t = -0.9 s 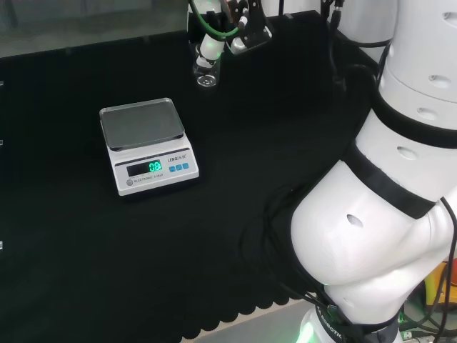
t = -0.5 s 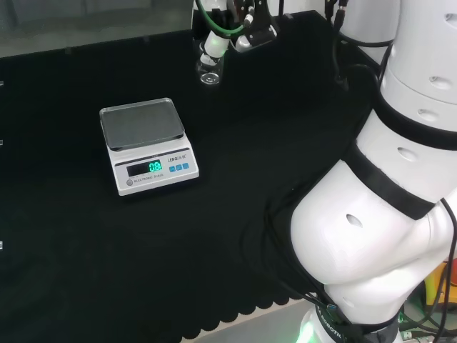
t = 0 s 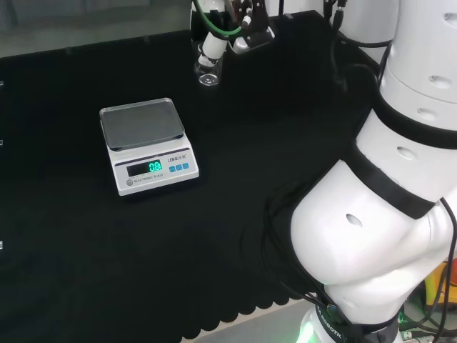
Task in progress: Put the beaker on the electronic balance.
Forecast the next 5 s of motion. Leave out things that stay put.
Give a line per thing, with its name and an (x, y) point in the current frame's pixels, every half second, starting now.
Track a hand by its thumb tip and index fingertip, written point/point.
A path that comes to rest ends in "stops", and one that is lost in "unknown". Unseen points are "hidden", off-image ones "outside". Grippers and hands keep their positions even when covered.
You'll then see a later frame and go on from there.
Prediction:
clear glass beaker: (208, 66) (193, 71) (170, 76) (143, 89) (129, 106) (131, 109) (134, 111) (139, 109) (144, 110) stops
white robot hand: (203, 69)/(204, 52) (188, 74)/(187, 57) (166, 78)/(163, 62) (138, 94)/(136, 77) (123, 111)/(121, 94) (125, 114)/(123, 96) (126, 117)/(126, 99) (130, 116)/(129, 96) (130, 111)/(131, 94) (115, 107)/(123, 87) (118, 93)/(126, 73)

